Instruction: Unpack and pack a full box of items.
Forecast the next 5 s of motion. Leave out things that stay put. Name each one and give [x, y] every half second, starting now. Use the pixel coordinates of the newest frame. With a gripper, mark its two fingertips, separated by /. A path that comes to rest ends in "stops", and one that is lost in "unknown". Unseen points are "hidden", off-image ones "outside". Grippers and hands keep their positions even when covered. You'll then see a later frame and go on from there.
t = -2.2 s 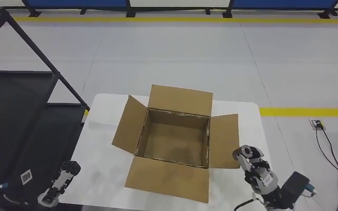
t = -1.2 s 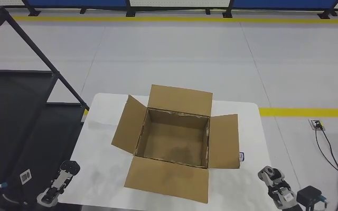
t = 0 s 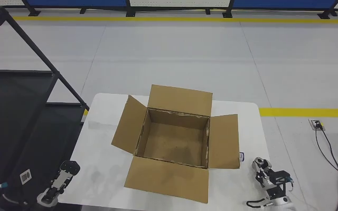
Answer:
robot's right gripper: [256, 161]/[261, 160] [250, 161]/[261, 159] [252, 162]/[266, 159] [260, 181]/[270, 172] [244, 180]/[254, 169] [243, 174]/[250, 166] [233, 161]/[237, 158] [228, 159]/[231, 157] [222, 158]/[224, 157] [216, 158]/[218, 157] [212, 156]/[215, 154]

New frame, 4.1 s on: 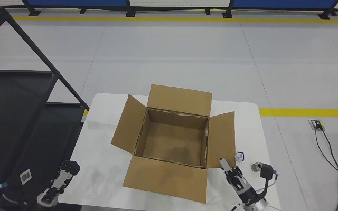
small metal cylinder: [257, 167] [257, 167] [257, 167] [257, 167] [257, 167] [257, 167] [257, 167] [258, 165] [242, 157] [198, 149] [173, 140]
robot's right gripper: [220, 159]/[222, 157] [215, 158]/[217, 157] [212, 157]/[215, 154] [250, 174]/[258, 162] [256, 181]/[267, 169] [246, 177]/[271, 163] [248, 170]/[273, 159] [252, 165]/[260, 161] [250, 150]/[256, 146] [179, 157]/[184, 150] [155, 125]/[160, 120]

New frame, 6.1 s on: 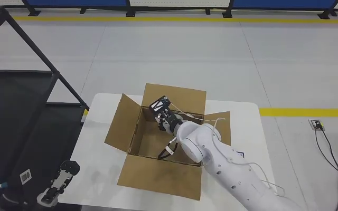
small metal cylinder: [162, 121] [162, 121] [161, 127] hidden hidden hidden hidden [164, 137] stops
robot's right gripper: [158, 117]/[162, 113] [158, 117]/[162, 113] [157, 126]/[162, 122] [159, 131]/[163, 128] [157, 136]/[164, 130] [152, 137]/[166, 127] [147, 136]/[165, 122] [176, 132]/[208, 113] [221, 149]/[255, 128] [234, 159]/[255, 130] [230, 159]/[247, 129]

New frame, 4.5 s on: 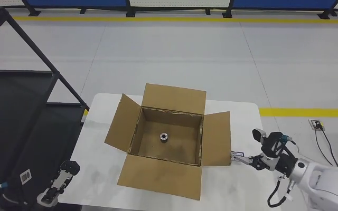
blue and white spray can: [233, 156] [233, 156] [233, 156] [233, 156] [233, 156] [233, 156] [233, 156] [235, 151] [248, 130] [230, 118] [185, 126]
robot's right gripper: [234, 159]/[255, 130] [230, 159]/[247, 129] [238, 155]/[253, 124] [247, 164]/[256, 134] [240, 168]/[245, 140] [237, 168]/[242, 141] [235, 166]/[239, 146] [235, 159]/[236, 151] [256, 131]/[261, 127] [227, 125]/[234, 118] [182, 131]/[187, 124]

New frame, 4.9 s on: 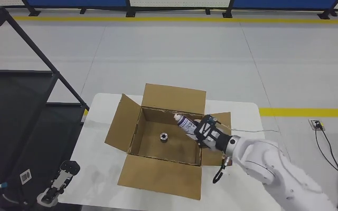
blue and white spray can: [186, 125] [178, 132] hidden hidden hidden hidden hidden [178, 138] stops
robot's left gripper: [74, 162]/[66, 173] [74, 162]/[66, 173] [74, 162]/[66, 173] [74, 162]/[66, 173] [74, 162]/[66, 173] [74, 162]/[66, 173] [79, 155]/[78, 163] [107, 140]/[115, 146] [122, 145]/[134, 159] [137, 147]/[151, 160] [140, 146]/[152, 155]
robot's right gripper: [188, 132]/[193, 124] [178, 136]/[182, 130] [180, 137]/[184, 131] [177, 142]/[184, 128] [163, 142]/[171, 126] [162, 144]/[182, 116] [162, 143]/[182, 116] [208, 136]/[218, 118] [237, 131]/[239, 129] [222, 132]/[220, 128] [196, 132]/[195, 130]

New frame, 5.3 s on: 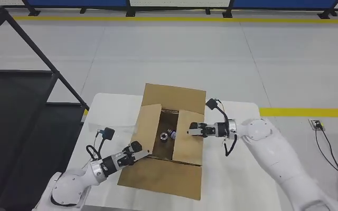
robot's left gripper: [140, 145]/[148, 152] [144, 147]/[155, 150] [145, 147]/[157, 149] [142, 143]/[151, 147] [108, 144]/[100, 152] [109, 149]/[103, 155] [112, 163]/[113, 164] [122, 180]/[127, 184] [129, 175]/[127, 181] [132, 162]/[134, 174] [133, 142]/[143, 148]
robot's right gripper: [188, 132]/[191, 128] [184, 135]/[188, 126] [182, 135]/[187, 126] [184, 132]/[187, 122] [202, 109]/[208, 99] [203, 105]/[209, 98] [201, 95]/[211, 98] [193, 100]/[202, 104] [196, 98]/[202, 99] [195, 97]/[197, 96] [199, 100]/[199, 100]

